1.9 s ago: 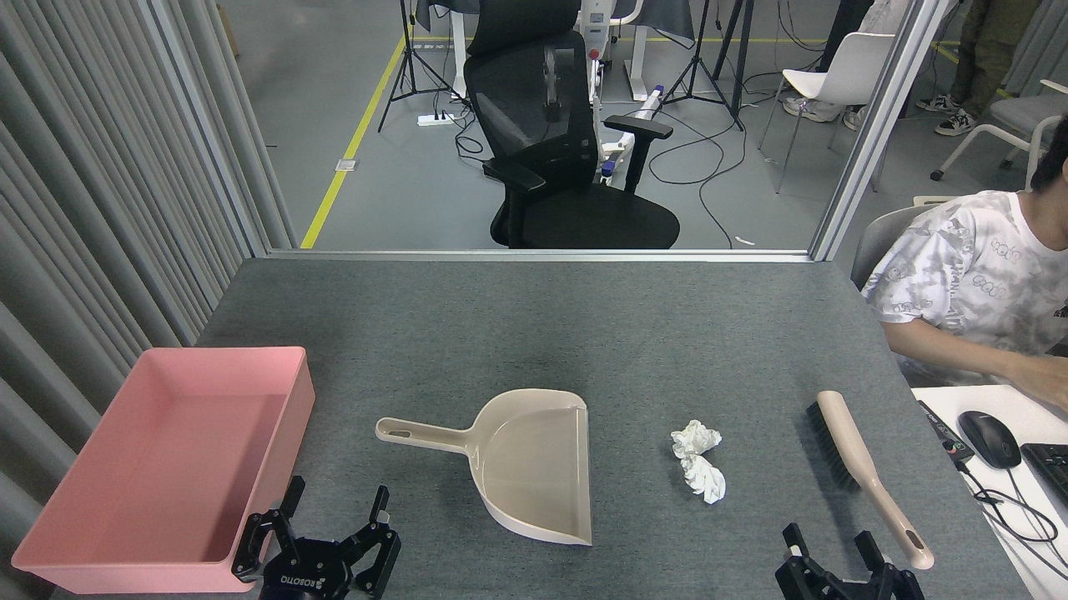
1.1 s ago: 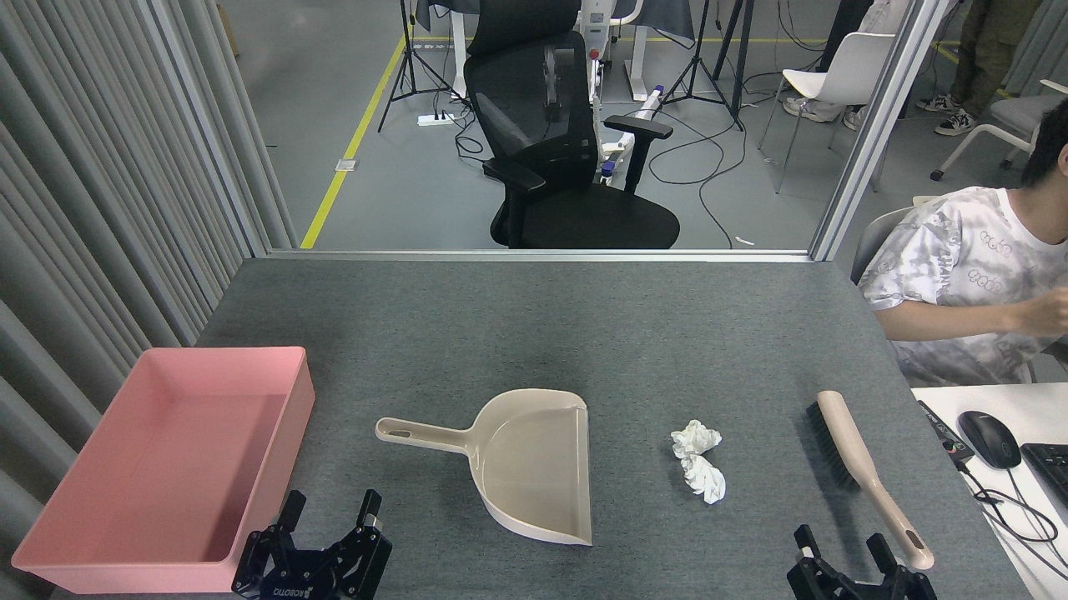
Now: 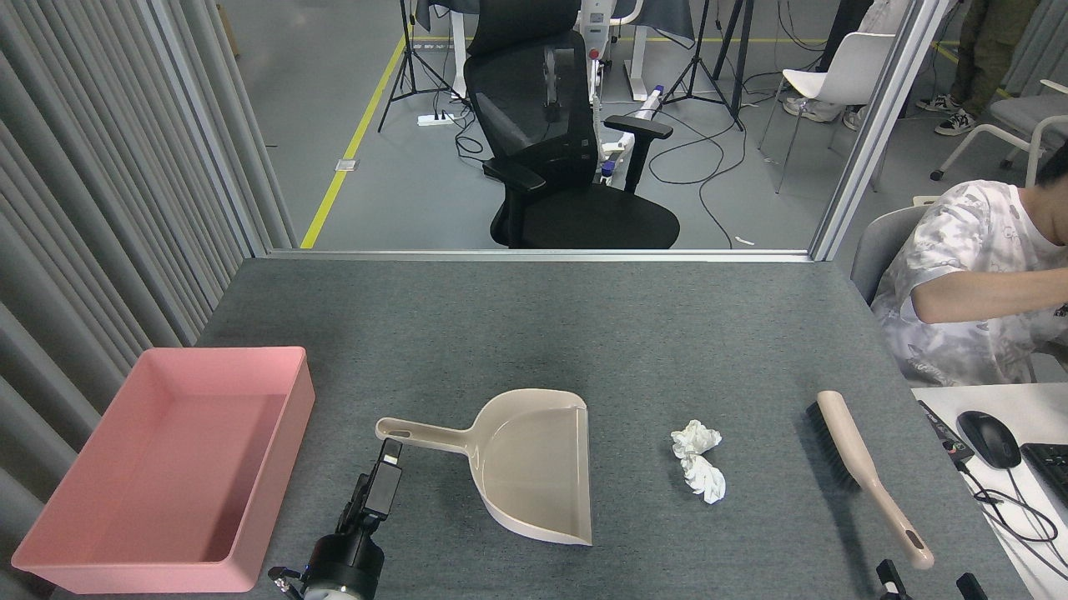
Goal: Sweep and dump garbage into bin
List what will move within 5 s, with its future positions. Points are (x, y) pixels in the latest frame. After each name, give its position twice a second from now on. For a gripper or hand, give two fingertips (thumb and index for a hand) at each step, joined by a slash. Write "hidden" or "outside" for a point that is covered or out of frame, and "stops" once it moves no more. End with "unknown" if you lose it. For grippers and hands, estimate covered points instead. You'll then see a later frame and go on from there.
person's hand: outside outside outside (1066, 308)/(1066, 325) (1066, 328)/(1066, 347) (1066, 332)/(1066, 356) (1066, 322)/(1066, 348) (1047, 363)/(1055, 384) (1035, 387)/(1048, 405) stops
robot's left gripper: (368, 476)/(390, 442) (384, 470)/(405, 435) (394, 449)/(414, 414) (398, 449)/(418, 414) (403, 433)/(420, 401) (398, 421)/(411, 399) (400, 424)/(412, 405) (393, 439)/(411, 408) (397, 425)/(405, 412) stops
robot's right gripper: (975, 578)/(897, 565) (968, 585)/(890, 571) (967, 583)/(890, 569) (966, 574)/(889, 559) (958, 572)/(882, 557) (957, 572)/(881, 557) (958, 571)/(882, 557) (959, 571)/(883, 557) (959, 571)/(883, 557) (961, 572)/(885, 557) (949, 563)/(878, 547)

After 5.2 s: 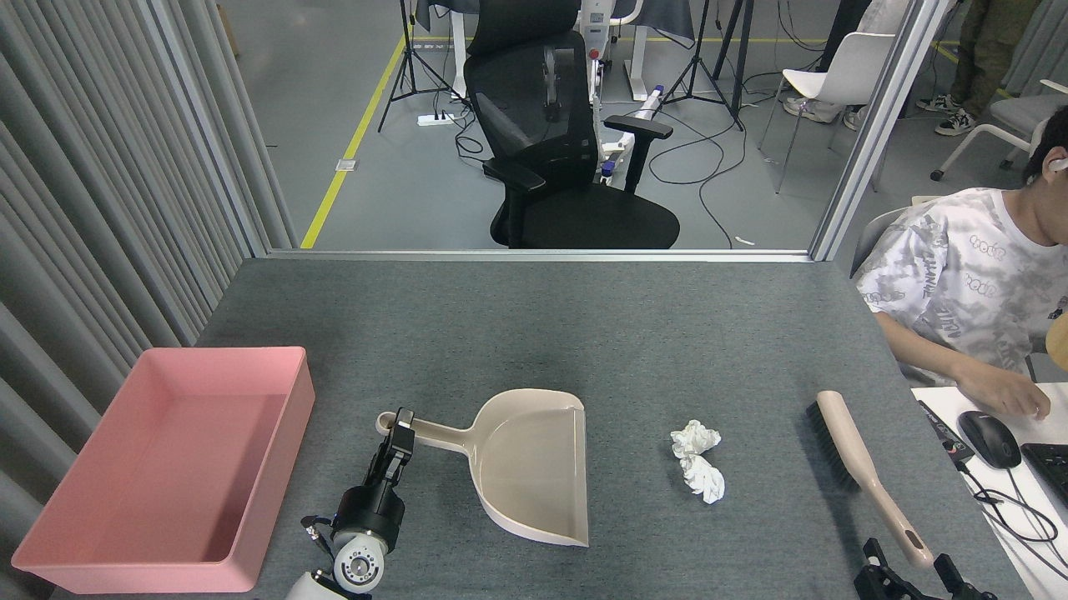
beige hand brush: (861, 468) (861, 468) (855, 468) (838, 465) (822, 475) (787, 483) (714, 486) (609, 495) (544, 474) (690, 432) (805, 466)
crumpled white tissue: (694, 440) (694, 440) (694, 440) (694, 440) (694, 440) (693, 440) (655, 442) (564, 450) (487, 453) (512, 452) (513, 450)
crumpled white tissue: (704, 478) (704, 478) (704, 478) (704, 478) (704, 478) (703, 478) (679, 483) (578, 497) (496, 489) stops
person's hand: (1036, 388)/(1050, 407) (1066, 387)/(1066, 408) (1066, 387)/(1066, 408) (1066, 387)/(1066, 407) (1052, 351)/(1066, 371) (1014, 352)/(1029, 370) (1015, 355)/(1030, 374) (1032, 356)/(1050, 376) (1042, 355)/(1065, 369) (1045, 351)/(1066, 370) (1057, 347)/(1061, 371)
robot's left gripper: (396, 421)/(402, 411) (396, 422)/(402, 412) (396, 423)/(402, 413) (395, 424)/(402, 413) (394, 424)/(401, 412) (392, 424)/(399, 412) (391, 427)/(398, 415) (388, 438)/(395, 426) stops
robot's right gripper: (951, 560)/(880, 544) (941, 537)/(880, 524) (899, 532)/(871, 527) (879, 529)/(863, 527) (862, 539)/(860, 539) (833, 551)/(833, 551) (767, 557)/(767, 557) (648, 576)/(648, 576) (549, 552)/(549, 552) (706, 509)/(706, 509) (849, 545)/(835, 544)

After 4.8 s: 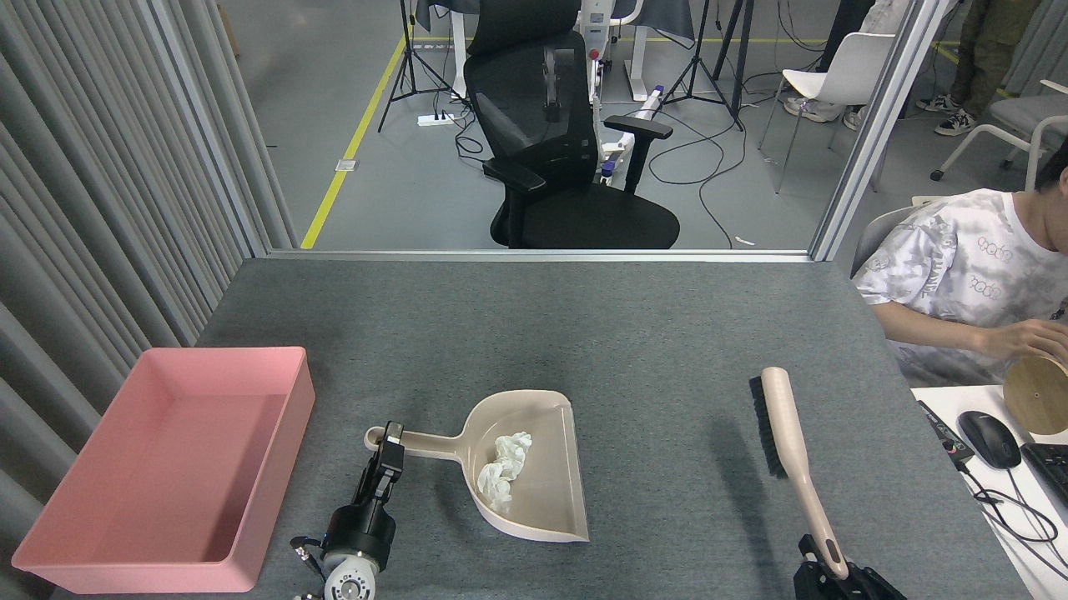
beige dustpan: (504, 462) (506, 460) (506, 458) (461, 442) (409, 418) (373, 383) (247, 365) (141, 371) (88, 384) (43, 378) (20, 364)
beige hand brush: (794, 462) (822, 472) stops
crumpled white tissue: (512, 452) (514, 448) (512, 448) (470, 432) (418, 407) (387, 376) (262, 362) (161, 370) (117, 384) (139, 432) (182, 483)
crumpled white tissue: (496, 485) (497, 485) (496, 483) (454, 470) (404, 447) (376, 421) (306, 408) (228, 414) (184, 433) (197, 452) (224, 468)
person's hand: (1061, 328)/(1066, 352) (1050, 375)/(1050, 400) (1051, 375)/(1048, 402) (1051, 371)/(1047, 398) (1049, 369)/(1046, 393) (1047, 376)/(1042, 395) (1051, 353)/(1053, 389) (1043, 349)/(1052, 386) stops
robot's left gripper: (388, 442)/(396, 430) (388, 446)/(398, 431) (396, 437)/(396, 437) (393, 440)/(393, 440) (283, 393)/(283, 393) (246, 363)/(246, 363) (90, 355)/(90, 355) outside outside outside outside
robot's right gripper: (818, 538)/(818, 538) (898, 550)/(834, 540) (893, 552)/(830, 544) (894, 553)/(831, 545) (894, 558)/(831, 549) (893, 560)/(829, 552) (891, 565)/(827, 556) (887, 572)/(824, 562) (886, 582)/(824, 571) stops

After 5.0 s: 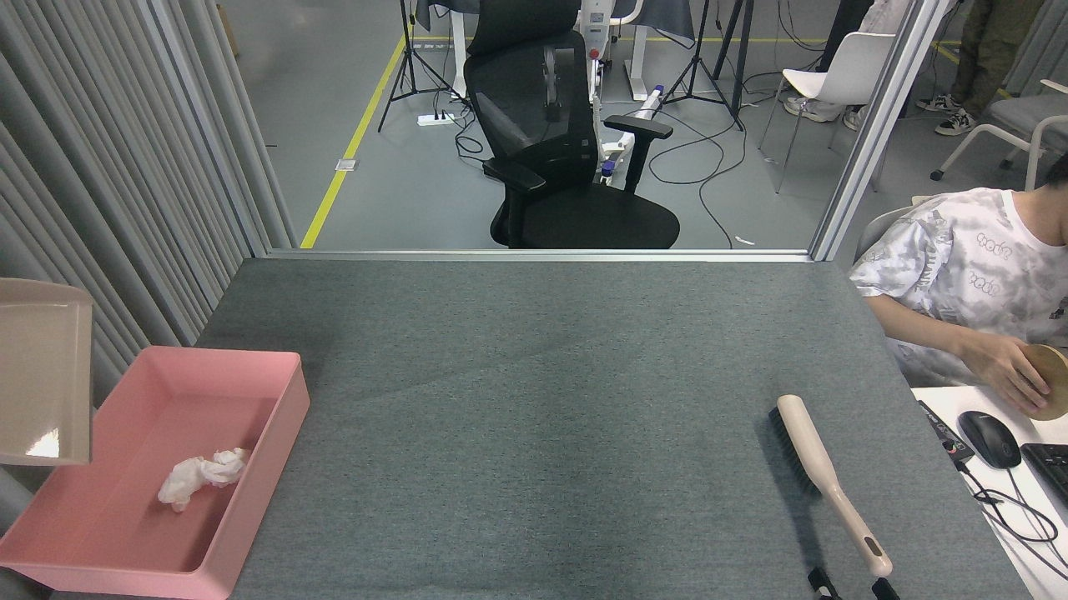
beige dustpan: (3, 363) (198, 368) (394, 402) (532, 462) (544, 486) (534, 490) (531, 498) stops
person's hand: (1036, 350)/(1048, 390) (1042, 348)/(1047, 395) (1048, 345)/(1049, 398) (1052, 345)/(1055, 394) (1047, 349)/(1060, 390) (1048, 358)/(1065, 385) (1048, 358)/(1065, 385) (1054, 365)/(1060, 386) (1059, 371)/(1055, 386) (1062, 371)/(1059, 394) (1066, 365)/(1066, 398)
robot's left gripper: outside outside (277, 366)/(277, 366) (433, 406)/(433, 406) (431, 436)/(431, 436) (417, 448)/(422, 437) (406, 478)/(420, 441) (380, 539)/(409, 510) (243, 532)/(285, 516) (212, 468)/(271, 469) (193, 449)/(271, 454)
robot's right gripper: (886, 583)/(824, 572) (887, 587)/(824, 576) (888, 589)/(825, 578) (891, 597)/(828, 586) outside/(827, 592) outside/(824, 595) outside/(826, 595) outside/(825, 594) (941, 592)/(874, 590) (1020, 540)/(940, 536) (948, 504)/(872, 504)

